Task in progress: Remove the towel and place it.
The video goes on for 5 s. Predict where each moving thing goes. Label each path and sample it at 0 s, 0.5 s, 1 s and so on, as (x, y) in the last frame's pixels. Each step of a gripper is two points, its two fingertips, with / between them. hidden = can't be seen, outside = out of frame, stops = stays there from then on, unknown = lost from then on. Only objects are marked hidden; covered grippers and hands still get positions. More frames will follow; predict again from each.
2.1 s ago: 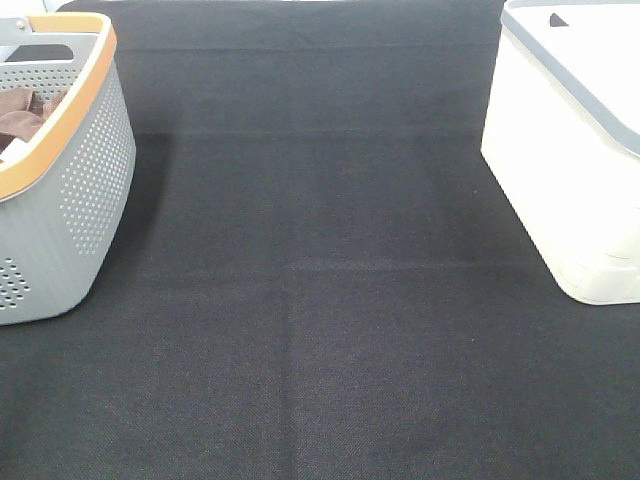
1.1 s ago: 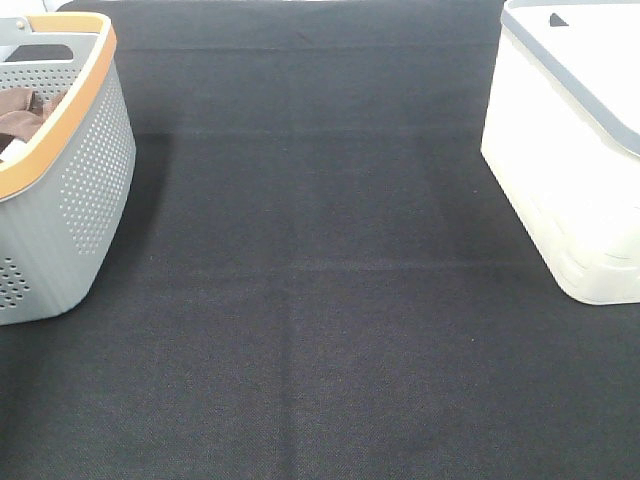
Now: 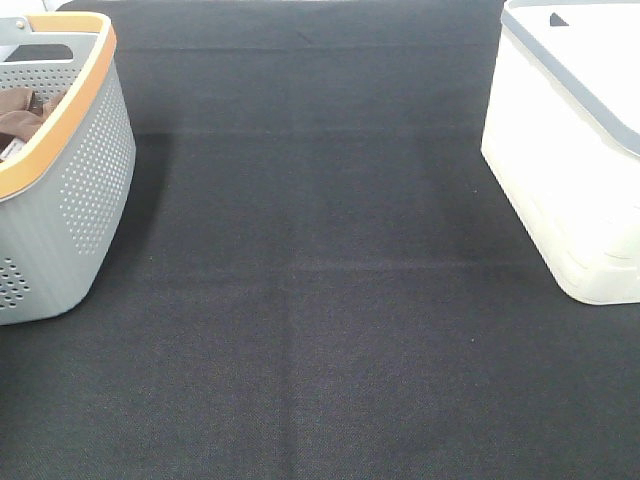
brown towel: (14, 132) (14, 132) (14, 132) (14, 132) (14, 130) (15, 115) (23, 77) (46, 54) (190, 42) (328, 73) (331, 77)
left gripper: outside outside (0, 142)/(26, 127) (1, 138)/(14, 131) (2, 136)/(7, 133) outside outside outside outside outside outside
right gripper: outside outside outside outside outside outside outside outside outside (551, 102)/(553, 78) (492, 89)/(499, 69)

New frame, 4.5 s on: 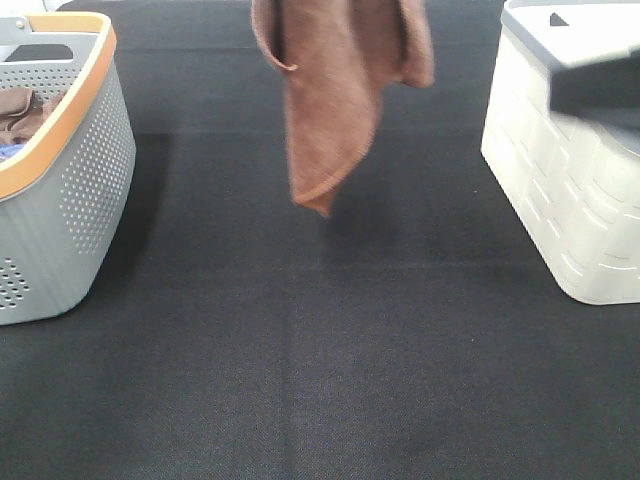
brown towel: (337, 75) (330, 77) (323, 80) (319, 81) (321, 77) (315, 83) (300, 99) (285, 115) (313, 114) (316, 71) (323, 61)
right gripper: (551, 102)/(553, 78) (488, 88)/(496, 68) (425, 73)/(438, 58) (374, 69)/(392, 55) (371, 88)/(389, 68) (376, 67)/(383, 57) (384, 72)/(389, 64) (391, 78)/(395, 71) (415, 33)/(420, 29) outside outside

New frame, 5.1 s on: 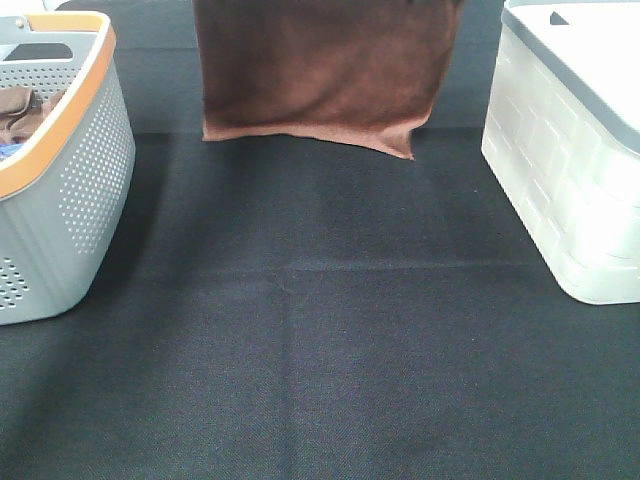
brown towel: (324, 60) (332, 104) (332, 140) (340, 173) (338, 208) (335, 238) (333, 253) (333, 267) stops
left gripper: outside (199, 70)/(207, 69) (199, 118)/(208, 116) (203, 179)/(212, 178) (200, 262)/(210, 262) (182, 307)/(193, 307) (162, 315)/(191, 324) (131, 271)/(194, 295) (100, 151)/(174, 175) (70, 30)/(155, 54) outside
right gripper: outside (445, 77)/(454, 78) (447, 131)/(456, 132) (459, 187)/(468, 188) (467, 260)/(477, 261) (471, 303)/(481, 304) (456, 305)/(487, 306) (443, 281)/(511, 284) (458, 209)/(527, 215) (473, 137)/(544, 146) outside

